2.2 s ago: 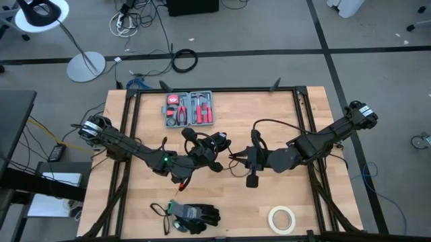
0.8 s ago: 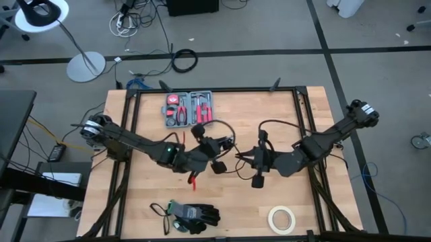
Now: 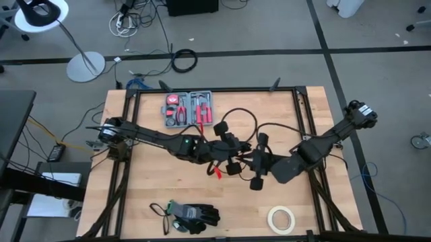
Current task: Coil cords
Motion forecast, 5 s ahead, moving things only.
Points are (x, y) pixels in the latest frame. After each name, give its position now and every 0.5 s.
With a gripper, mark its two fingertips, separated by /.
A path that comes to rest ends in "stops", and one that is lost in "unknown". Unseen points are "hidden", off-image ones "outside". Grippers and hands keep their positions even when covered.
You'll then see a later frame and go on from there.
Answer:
black cord with round device: (246, 163) (244, 168) (246, 169) (248, 167) (247, 166) (247, 166) (247, 166) (247, 167) (248, 169) (249, 171) (250, 175)
robot's left gripper: (246, 142)/(246, 142) (252, 144)/(252, 144) (251, 143)/(251, 143) (253, 142)/(253, 142) (253, 142)/(253, 142) (253, 141)/(253, 141) (254, 141)/(254, 141) (258, 142)/(258, 142) (259, 144)/(259, 144) stops
robot's right gripper: (237, 159)/(237, 159) (239, 165)/(239, 163) (243, 170)/(244, 164) (249, 172)/(250, 166) (249, 167)/(250, 162) (245, 166)/(247, 161) (246, 163)/(246, 163) (241, 156)/(241, 156) (235, 161)/(235, 161) (238, 167)/(239, 162) (244, 174)/(245, 171)

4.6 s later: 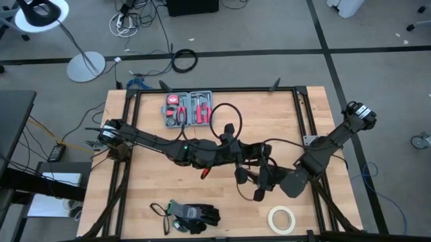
black cord with round device: (250, 172) (249, 175) (248, 173) (247, 173) (244, 170) (247, 161) (249, 156) (248, 158) (245, 161) (246, 161) (250, 160)
robot's left gripper: (261, 147)/(261, 147) (261, 147)/(261, 147) (261, 146)/(261, 146) (261, 146)/(261, 146) (261, 146)/(261, 146) (260, 150)/(260, 150) (256, 151)/(256, 151) (252, 146)/(252, 146) (253, 144)/(253, 144) (253, 144)/(253, 144) (254, 141)/(254, 141)
robot's right gripper: (239, 169)/(239, 164) (244, 174)/(245, 170) (244, 171)/(244, 169) (241, 173)/(241, 170) (238, 167)/(238, 167) (242, 159)/(242, 158) (249, 154)/(249, 154) (247, 155)/(247, 155) (239, 155)/(240, 154) (239, 159)/(240, 158) (246, 165)/(247, 159)

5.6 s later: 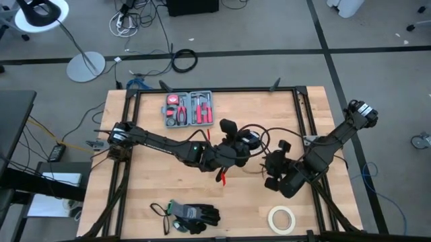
black cord with round device: (255, 159) (255, 158) (256, 158) (244, 174) (238, 179) (235, 179) (234, 170) (233, 161) (232, 154) (232, 152) (231, 150)
robot's left gripper: (248, 130)/(248, 130) (246, 132)/(246, 132) (249, 152)/(249, 152) (239, 189)/(239, 189) (228, 199)/(228, 199) (222, 198)/(222, 198) (220, 173)/(220, 173) (223, 149)/(223, 149) (226, 128)/(226, 128) (231, 123)/(231, 123) (229, 119)/(229, 119)
robot's right gripper: (261, 164)/(263, 158) (269, 152)/(272, 147) (267, 151)/(270, 146) (251, 186)/(251, 180) (244, 192)/(242, 187) (233, 173)/(231, 168) (234, 163)/(233, 158) (235, 162)/(235, 158) (227, 149)/(226, 144) stops

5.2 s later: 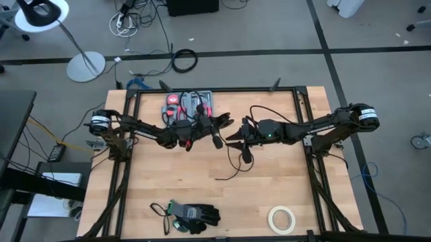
black cord with round device: (231, 149) (230, 147) (228, 143) (228, 143) (230, 141) (228, 142) (224, 143) (217, 143) (217, 143) (219, 143) (221, 148)
robot's left gripper: (228, 117)/(228, 117) (230, 116)/(230, 116) (229, 114)/(229, 114) (230, 118)/(230, 118) (227, 126)/(227, 126) (222, 126)/(222, 126) (222, 121)/(222, 121) (222, 121)/(222, 121) (222, 122)/(222, 122) (221, 122)/(221, 122) (224, 126)/(224, 126)
robot's right gripper: (226, 144)/(226, 139) (225, 143)/(226, 138) (225, 141)/(225, 138) (228, 132)/(228, 132) (237, 125)/(237, 125) (236, 129)/(236, 129) (227, 134)/(227, 133) (217, 135)/(217, 135) (217, 141)/(217, 139) (218, 144)/(218, 139) (228, 145)/(228, 140)

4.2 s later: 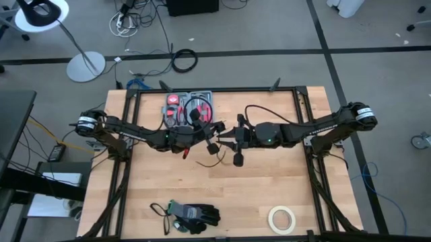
black cord with round device: (215, 144) (221, 143) (220, 154) (224, 151) (225, 151) (223, 152) (222, 151) (224, 149) (224, 148) (221, 147) (220, 145)
robot's left gripper: (222, 122)/(222, 122) (222, 122)/(222, 122) (226, 129)/(226, 129) (227, 129)/(227, 129) (227, 130)/(227, 130) (227, 130)/(227, 130) (221, 129)/(222, 131) (215, 144)/(215, 146) (216, 146)/(217, 149) (220, 141)/(222, 149) (222, 140)/(223, 145)
robot's right gripper: (217, 142)/(217, 138) (220, 146)/(221, 141) (232, 146)/(232, 141) (231, 137)/(231, 132) (227, 140)/(227, 135) (227, 138)/(227, 137) (228, 138)/(228, 138) (231, 135)/(231, 135) (230, 134)/(230, 134) stops

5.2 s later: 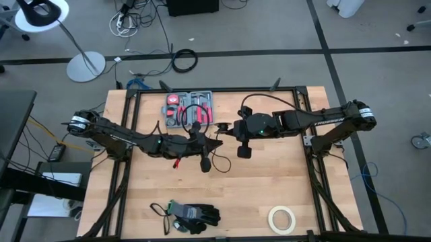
black cord with round device: (220, 145) (217, 146) (216, 148) (215, 150) (215, 150) (214, 150) (211, 153) (211, 154) (217, 158) (218, 157) (218, 154)
robot's left gripper: (222, 142)/(223, 143) (217, 139)/(217, 139) (211, 139)/(211, 139) (216, 145)/(216, 145) (214, 146)/(214, 146) (219, 146)/(220, 149) (220, 153)/(221, 158) (207, 154)/(209, 159) (215, 156)/(216, 161) (219, 153)/(220, 158) (220, 149)/(221, 154)
robot's right gripper: (226, 133)/(226, 133) (228, 136)/(228, 136) (227, 141)/(227, 141) (220, 142)/(220, 142) (216, 145)/(216, 145) (219, 144)/(219, 144) (220, 147)/(220, 147) (225, 145)/(225, 145) (225, 151)/(225, 151) stops

